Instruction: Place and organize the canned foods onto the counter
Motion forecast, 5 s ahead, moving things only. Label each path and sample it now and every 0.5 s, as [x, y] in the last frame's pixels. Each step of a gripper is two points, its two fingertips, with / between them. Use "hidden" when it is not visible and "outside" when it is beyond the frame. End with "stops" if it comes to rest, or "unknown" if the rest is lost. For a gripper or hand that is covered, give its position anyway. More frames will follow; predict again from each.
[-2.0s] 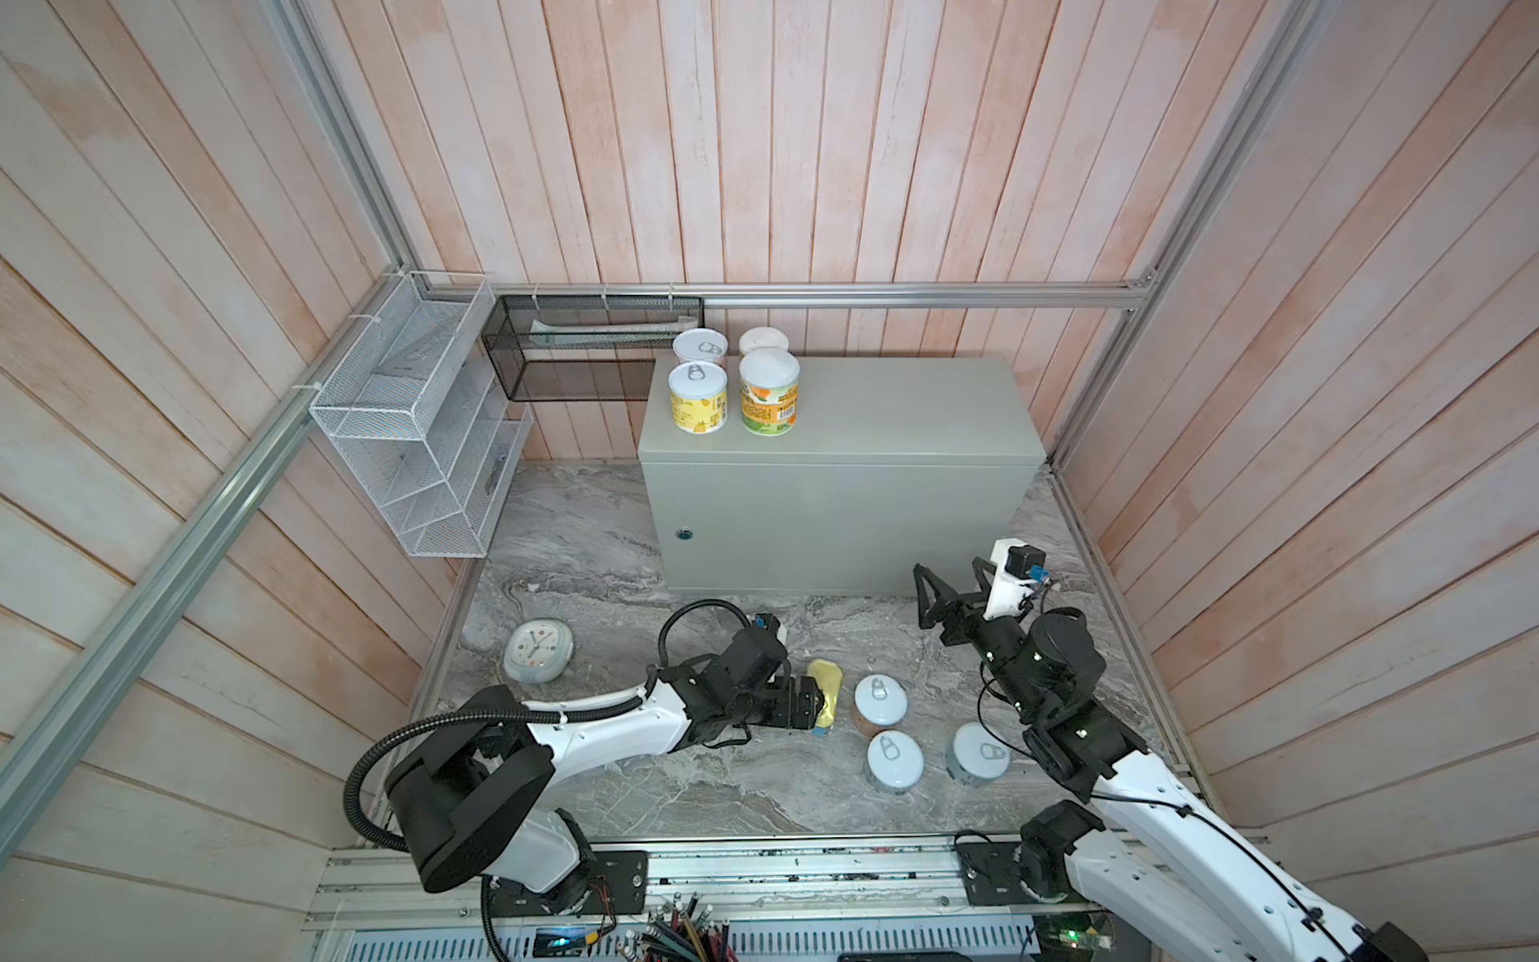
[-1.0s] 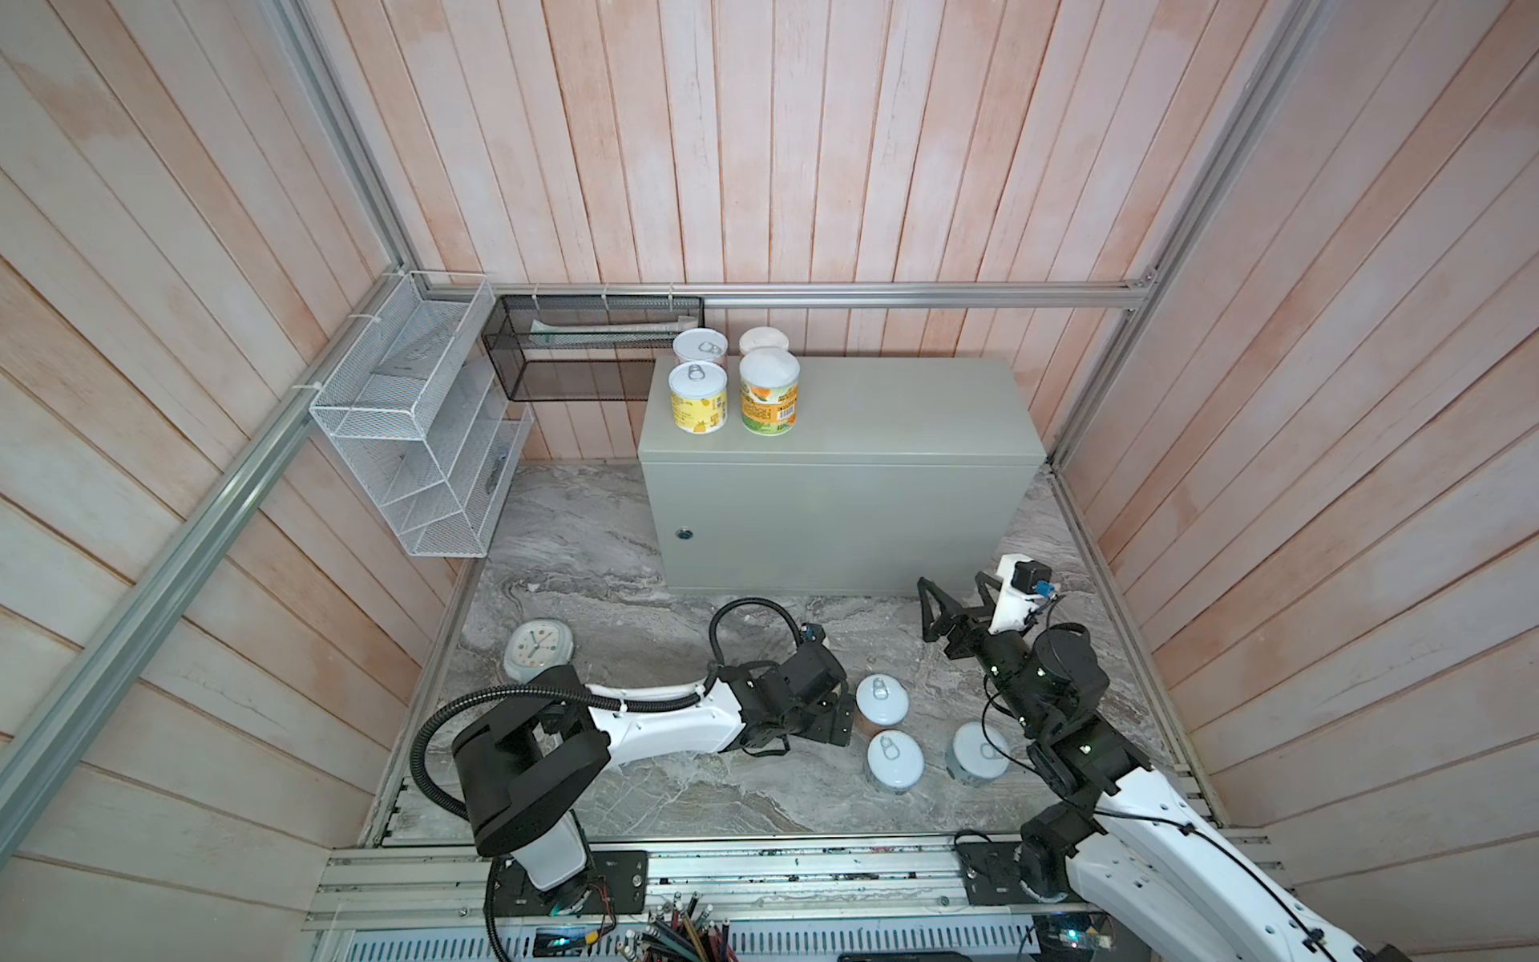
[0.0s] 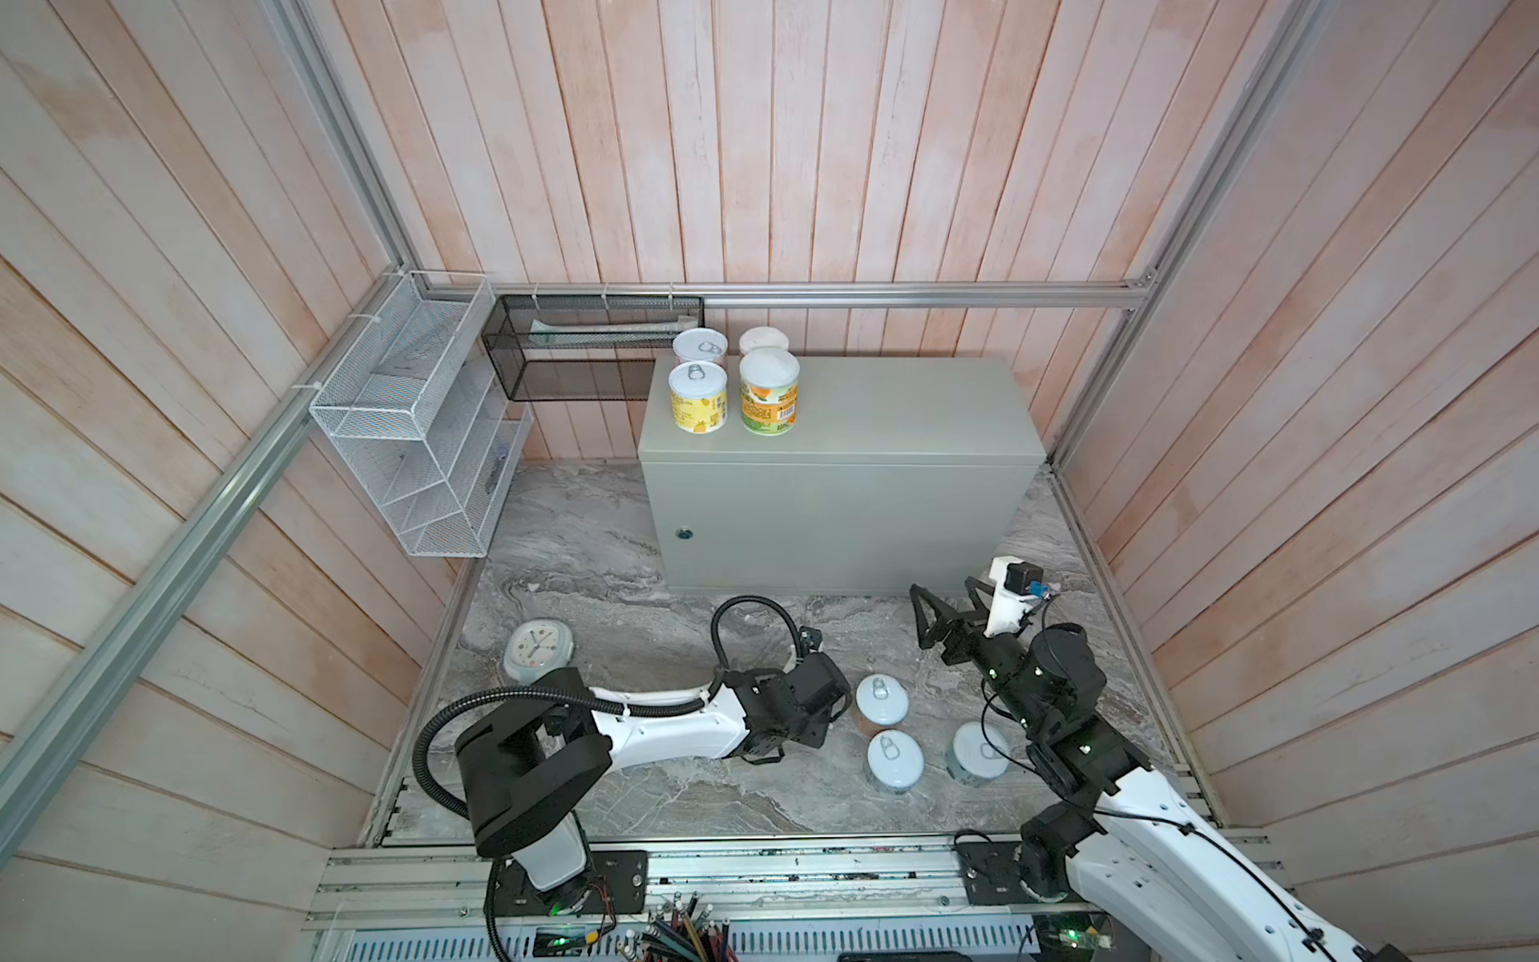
robot's left gripper: [791, 701]/[823, 711] [773, 663]/[803, 678] [793, 672]/[819, 694] [781, 657]/[809, 676] [751, 673]/[781, 682] [756, 676]/[788, 676] [771, 669]/[808, 666] [774, 650]/[816, 647] [733, 625]/[787, 621] [712, 632]/[768, 627] [703, 630]/[760, 624]
robot's right gripper: [914, 587]/[966, 582] [885, 611]/[928, 593] [886, 627]/[927, 606] [886, 636]/[926, 618] [863, 658]/[900, 637] [846, 685]/[885, 663] [839, 692]/[879, 669] [826, 703]/[867, 678] [796, 702]/[836, 675] [770, 692]/[811, 665] [774, 679]/[815, 655]

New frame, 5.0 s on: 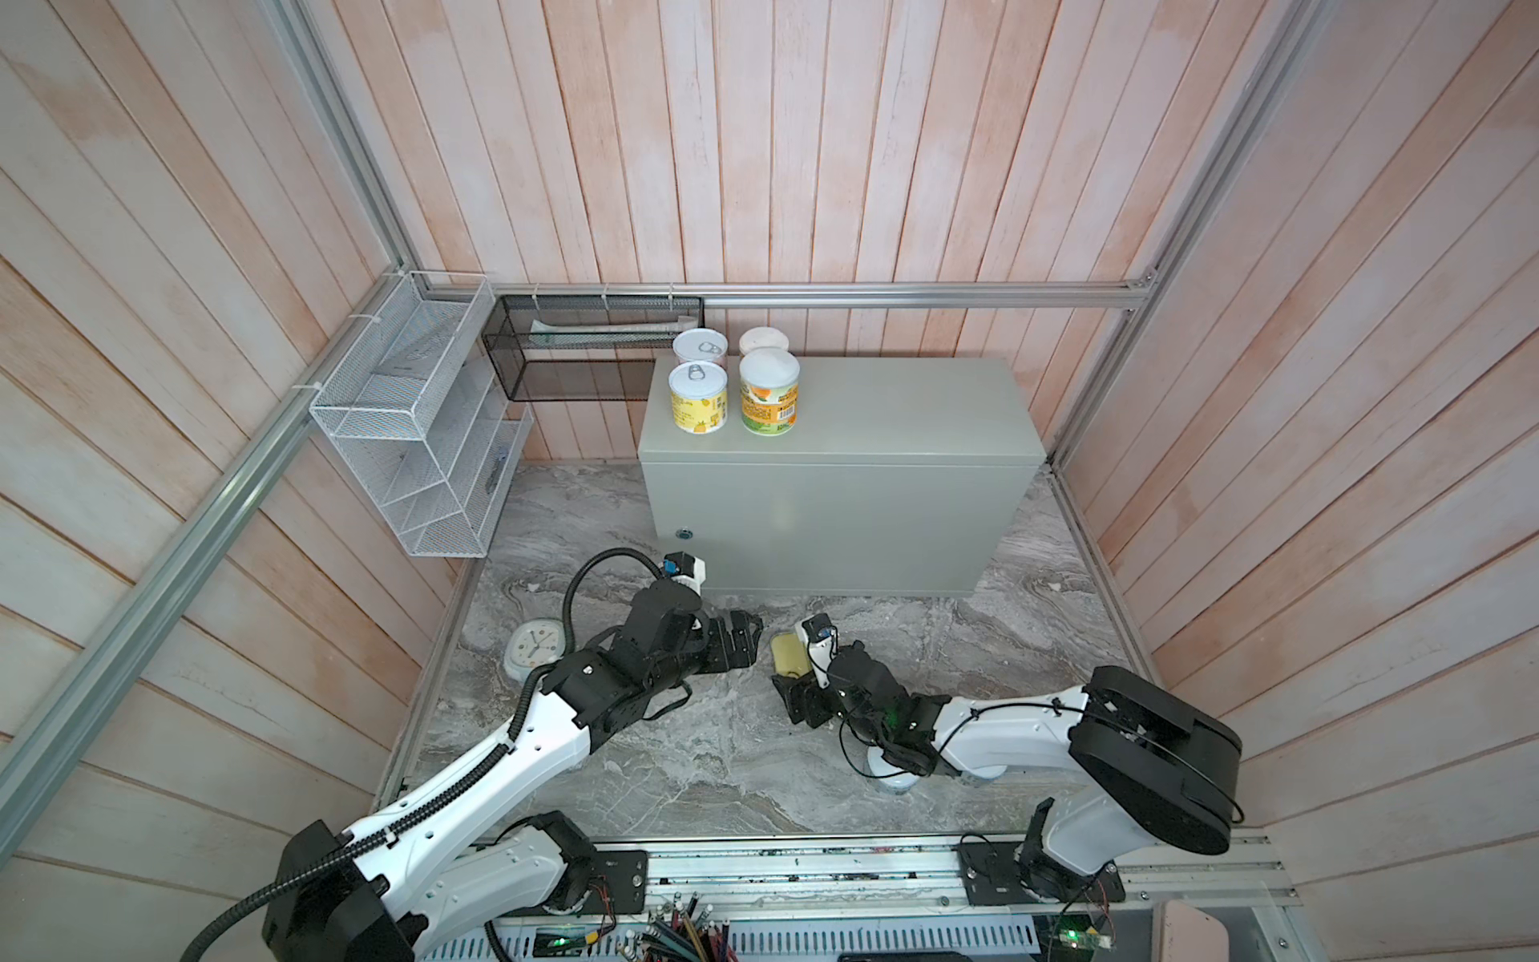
robot's left gripper: [703, 630]/[760, 624] [704, 632]/[761, 626] [699, 635]/[756, 629] [689, 639]/[745, 633] [683, 642]/[740, 636] stops
robot's right gripper: [774, 680]/[815, 655] [773, 685]/[814, 658] [779, 699]/[816, 674] [768, 706]/[808, 681] [769, 702]/[806, 681] [798, 689]/[831, 675] [803, 675]/[836, 662] [798, 674]/[830, 659] [799, 670]/[827, 656] [811, 655]/[835, 643] [814, 653]/[838, 641]

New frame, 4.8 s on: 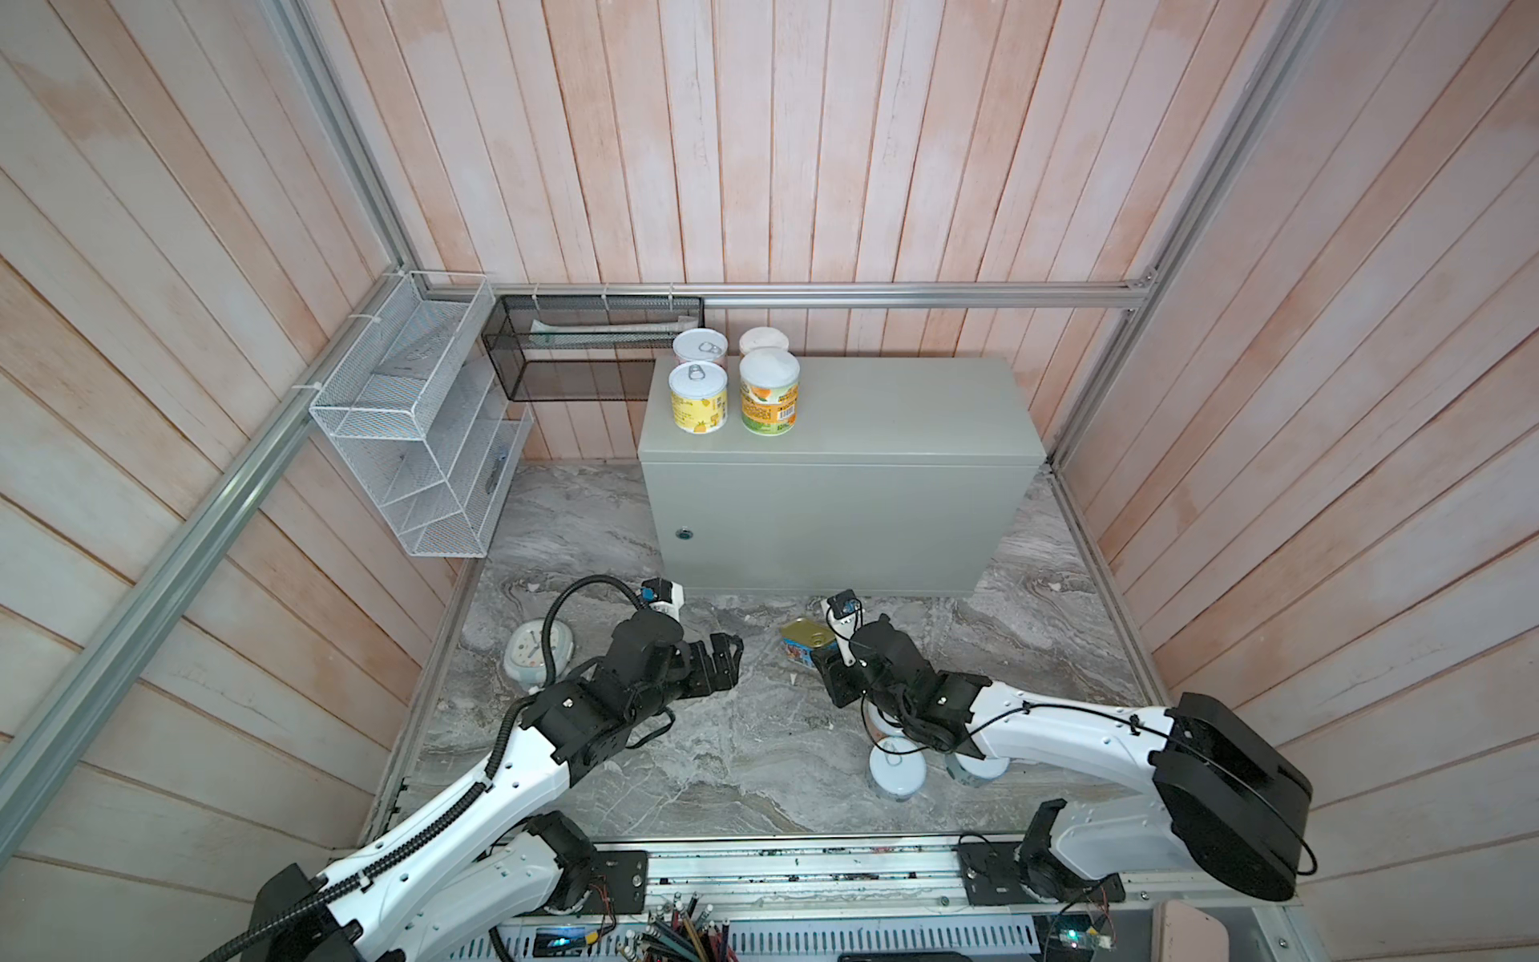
blue rectangular tin with gold lid: [808, 642] [813, 628] [833, 617] [849, 604] [866, 580] [883, 553] [891, 500] [891, 428] [871, 388] [845, 373] [838, 373]
robot's right gripper: [813, 654]/[836, 642] [817, 642]/[841, 629] [836, 630]/[861, 618] [853, 614]/[879, 603] [877, 589]/[903, 578] [891, 573]/[918, 561] [899, 524]/[928, 510] [895, 440]/[927, 430] [877, 388]/[907, 379] [842, 378]/[869, 368] [833, 376]/[888, 354]

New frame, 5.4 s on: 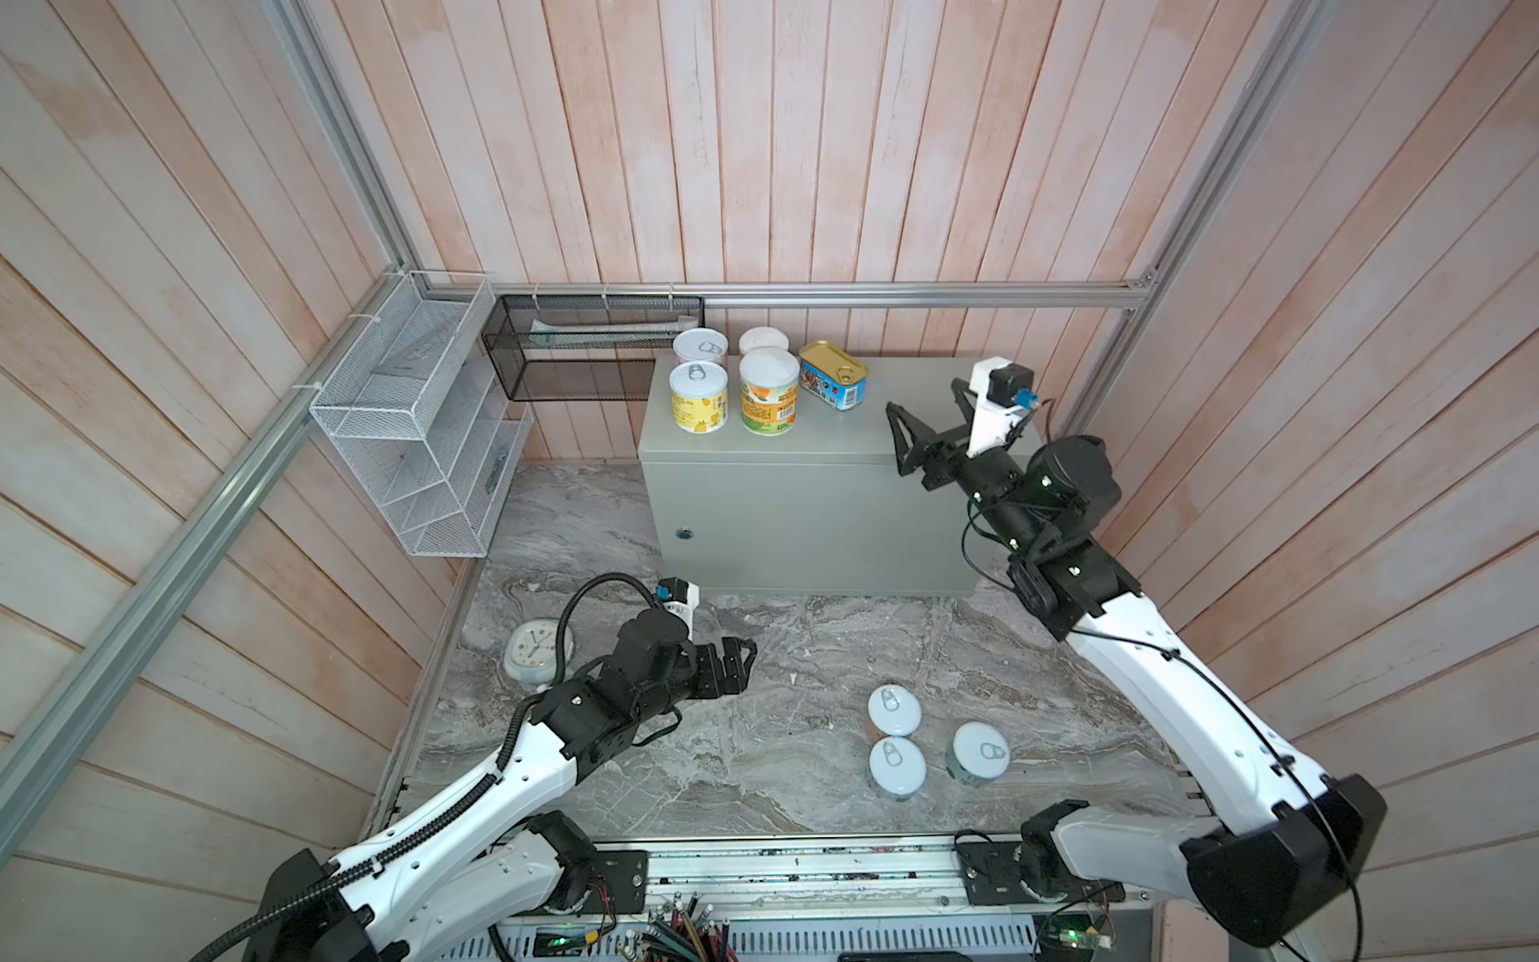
white can with dark picture label: [897, 770] [897, 770] [897, 770] hidden hidden hidden hidden hidden hidden hidden [785, 645]
robot's left gripper: [700, 652]/[755, 650] [775, 668]/[832, 687] [834, 700]/[893, 731] [851, 721]/[911, 754] [865, 737]/[926, 773] [866, 741]/[926, 778] [857, 746]/[909, 775] [822, 726]/[868, 746] [781, 678]/[826, 688] [749, 645]/[794, 652] [764, 626]/[808, 636]
robot's right gripper: [887, 407]/[949, 385] [928, 517]/[991, 510] [949, 564]/[1009, 567] [965, 571]/[1024, 581] [972, 572]/[1032, 584] [974, 573]/[1034, 586] [975, 573]/[1035, 587] [965, 575]/[1022, 587] [932, 582]/[982, 583] [863, 629]/[909, 600] [834, 666]/[872, 620]

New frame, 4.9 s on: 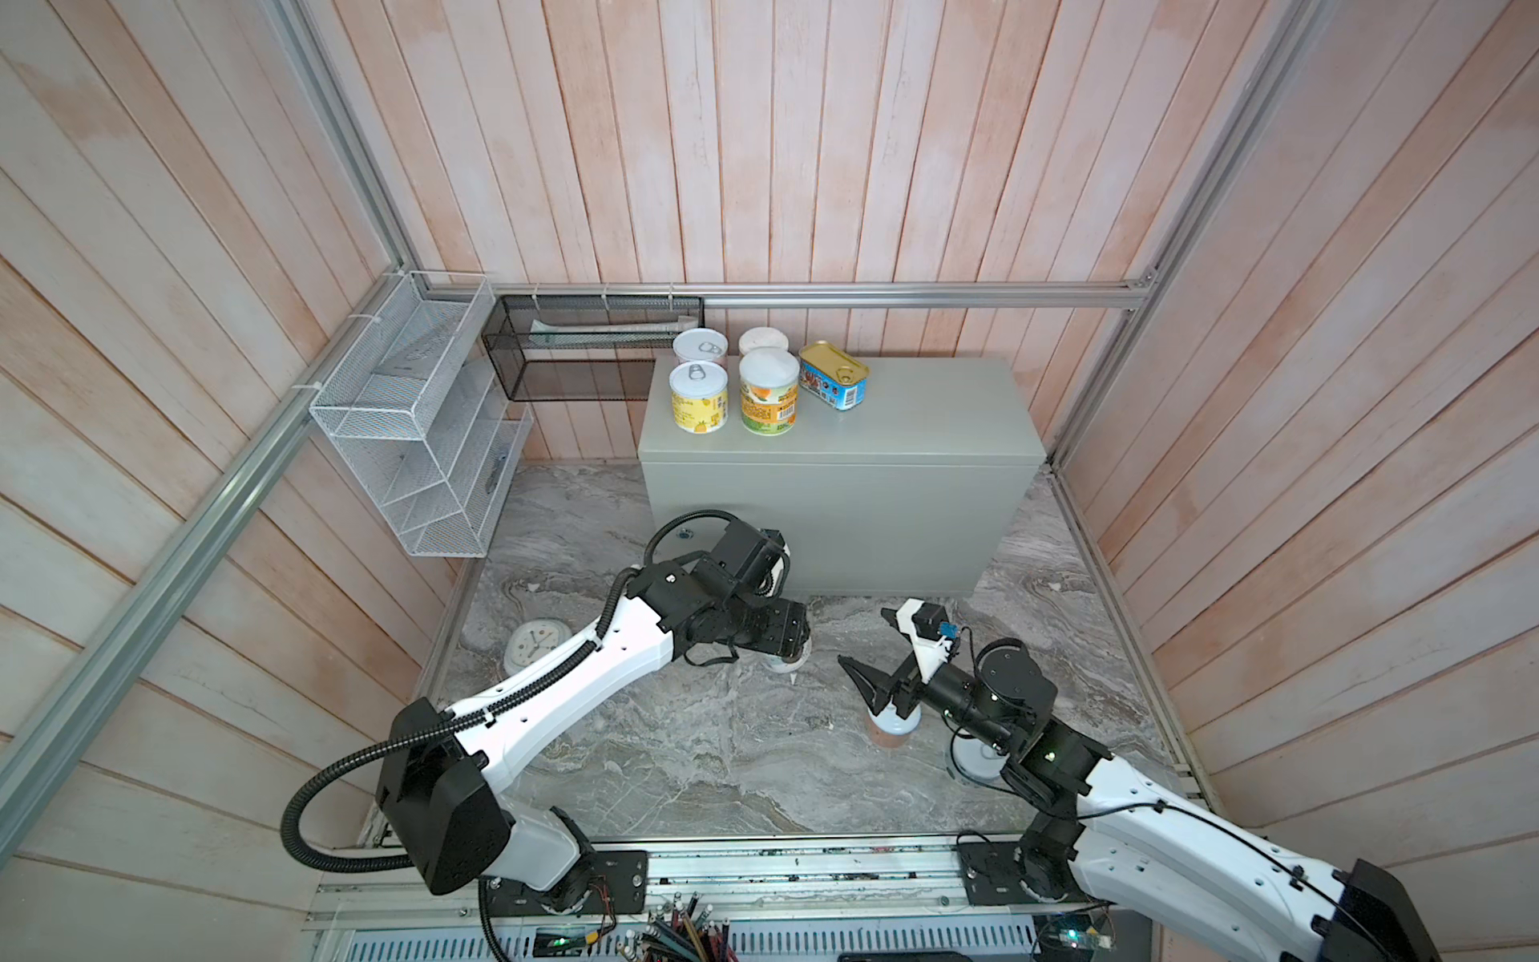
white can with dark picture label: [784, 645] [791, 646] [798, 645] [800, 639] [802, 636] [805, 633] [806, 629] [815, 617] [842, 603] [874, 562] [887, 495]
robot's left gripper: [761, 626]/[806, 635] [772, 629]/[815, 641] [777, 628]/[820, 640] [781, 625]/[823, 637] [782, 625]/[824, 636] [781, 622]/[837, 634] [774, 624]/[831, 634] [741, 614]/[799, 624] [709, 629]/[768, 636] [708, 638]/[765, 641] [710, 645]/[765, 645]
robot's right gripper: [840, 658]/[880, 614] [815, 677]/[847, 624] [795, 664]/[825, 610] [780, 660]/[807, 606] [776, 655]/[798, 609] [779, 645]/[803, 605] [782, 640]/[808, 603] [794, 626]/[824, 594] [824, 615]/[859, 589] [849, 574]/[888, 550] [874, 484]/[913, 463]

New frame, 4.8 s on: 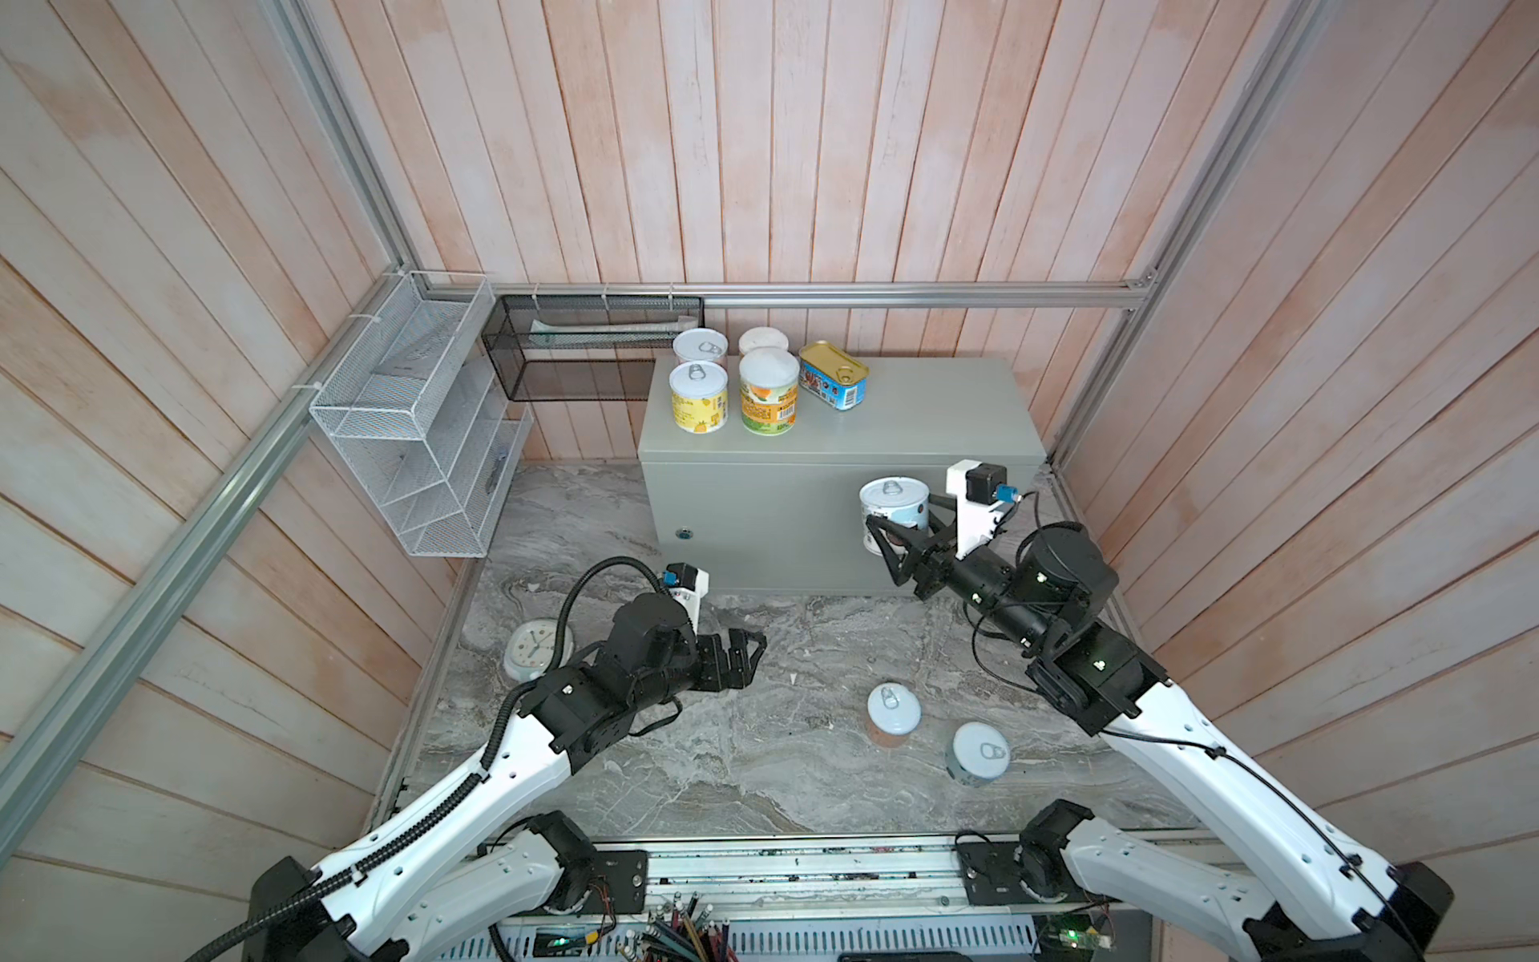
white can with dark picture label: [895, 515] [875, 467] [856, 418] [840, 392] stops
robot's left gripper: [708, 641]/[764, 642] [713, 652]/[768, 651] [721, 660]/[776, 658] [724, 664]/[778, 662] [727, 666]/[781, 662] [731, 669]/[785, 665] [736, 674]/[790, 671] [757, 669]/[814, 672] [794, 678]/[852, 690] [810, 667]/[867, 685] [842, 666]/[896, 692]
robot's right gripper: [869, 518]/[908, 497] [870, 428]/[909, 407] [836, 395]/[873, 373] [814, 401]/[848, 380] [813, 399]/[849, 379] [812, 401]/[851, 380] [830, 425]/[881, 399] [896, 476]/[959, 453] [936, 545]/[998, 535] [940, 580]/[997, 577] [946, 588]/[1005, 590]

